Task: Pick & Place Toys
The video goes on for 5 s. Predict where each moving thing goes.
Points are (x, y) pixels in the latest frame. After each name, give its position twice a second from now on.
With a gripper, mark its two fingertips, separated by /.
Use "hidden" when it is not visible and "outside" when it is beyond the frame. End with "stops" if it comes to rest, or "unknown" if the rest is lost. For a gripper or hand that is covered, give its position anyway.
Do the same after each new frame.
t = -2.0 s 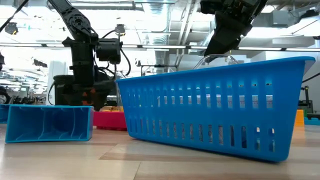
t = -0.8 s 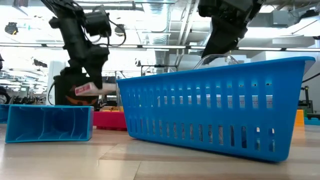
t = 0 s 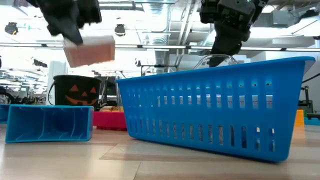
pink playing card box: (90, 51) (74, 2) (132, 2) (187, 18) (189, 12) (191, 12) (203, 23) (205, 47) (209, 80) (214, 92) (214, 92)
robot's left gripper: (90, 63)/(80, 43) (98, 2)/outside (166, 0)/outside (195, 33)/(161, 22) (202, 26)/(169, 13) (205, 27)/(173, 15) (211, 35)/(184, 24) (212, 64)/(181, 61) (211, 65)/(180, 57) (193, 47)/(164, 31) (111, 51)/(83, 30)
robot's right gripper: (210, 65)/(210, 68) (222, 73)/(223, 75) (228, 76)/(229, 77) (228, 76)/(230, 77) (224, 74)/(226, 76) (202, 37)/(203, 40) (205, 11)/(206, 15) (207, 4)/(208, 10) (208, 4)/(208, 9) (209, 5)/(209, 10) (210, 7)/(211, 12)

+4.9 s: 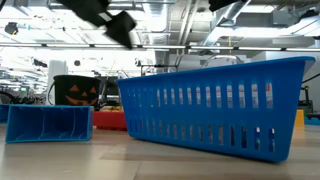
green toy: hidden hidden hidden hidden hidden hidden hidden hidden (90, 105) (106, 94) (125, 63)
robot's left gripper: (128, 50)/(97, 29) (89, 44)/(66, 22) (88, 43)/(67, 22) (85, 51)/(66, 33) (75, 87)/(65, 87) (71, 98)/(62, 99) (62, 117)/(51, 122) (68, 115)/(62, 118) (79, 111)/(77, 112) (102, 98)/(102, 99) (128, 66)/(129, 65)

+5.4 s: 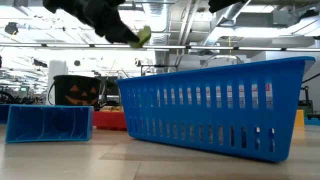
green toy: (141, 37) (153, 24) (183, 40) (202, 52) (203, 55) (203, 55) (203, 55) (204, 58) hidden hidden hidden
robot's left gripper: (141, 42)/(140, 39) (153, 31)/(152, 27) (186, 46)/(187, 42) (200, 63)/(201, 60) (200, 64)/(200, 60) (200, 64)/(200, 60) (200, 63)/(201, 59) (200, 63)/(201, 59) (201, 63)/(202, 55) (176, 63)/(172, 57) (122, 49)/(112, 38)
robot's right gripper: (210, 8)/(210, 13) (209, 8)/(209, 13) (206, 12)/(207, 17) (207, 13)/(207, 17) (207, 13)/(207, 17) (207, 13)/(207, 17) (207, 13)/(207, 17) (207, 13)/(207, 17) (207, 13)/(207, 17) (208, 15)/(209, 19) (210, 21)/(210, 24)

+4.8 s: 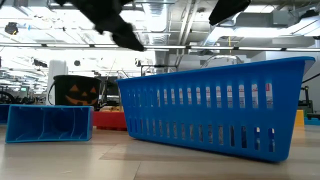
brown wooden block: (110, 111) (110, 111) (110, 111) (110, 111) (110, 111) (110, 111) (109, 108) (112, 82) (128, 48) (152, 43) (178, 50)
robot's left gripper: (143, 50)/(134, 39) (114, 61)/(108, 60) (115, 89)/(112, 90) (111, 113)/(107, 116) (110, 114)/(107, 116) (110, 114)/(108, 116) (110, 115)/(107, 117) (112, 83)/(112, 84) (126, 42)/(125, 39) (151, 43)/(149, 39) (180, 56)/(179, 52)

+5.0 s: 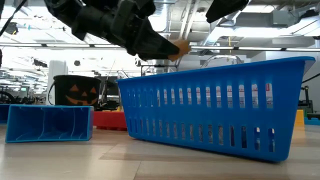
brown wooden block: (178, 50) (190, 62) (189, 64) hidden hidden hidden hidden hidden hidden hidden hidden
robot's left gripper: (180, 56)/(179, 52) (189, 68)/(189, 65) (189, 70)/(187, 66) (189, 71)/(187, 66) (181, 56)/(178, 49) (153, 45)/(146, 34) (138, 35)/(127, 21) (133, 45)/(121, 34) (121, 49)/(111, 39) (102, 35)/(92, 22) (100, 24)/(90, 9)
robot's right gripper: (207, 19)/(208, 23) (207, 20)/(208, 23) (207, 19)/(208, 23) (207, 19)/(208, 23) (207, 20)/(208, 23) (207, 20)/(208, 23) (205, 25)/(206, 28) (199, 31)/(202, 33) (194, 36)/(198, 38) (192, 48)/(199, 51) (210, 66)/(224, 68)

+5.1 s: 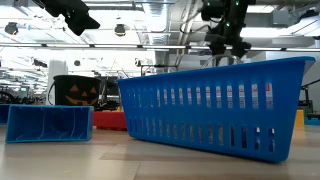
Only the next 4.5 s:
robot's right gripper: (217, 69)/(231, 69) (231, 80)/(246, 81) (232, 91)/(247, 92) (232, 94)/(248, 95) (230, 95)/(244, 98) (231, 95)/(245, 97) (232, 94)/(246, 97) (233, 93)/(247, 96) (231, 91)/(246, 93) (230, 91)/(244, 93)

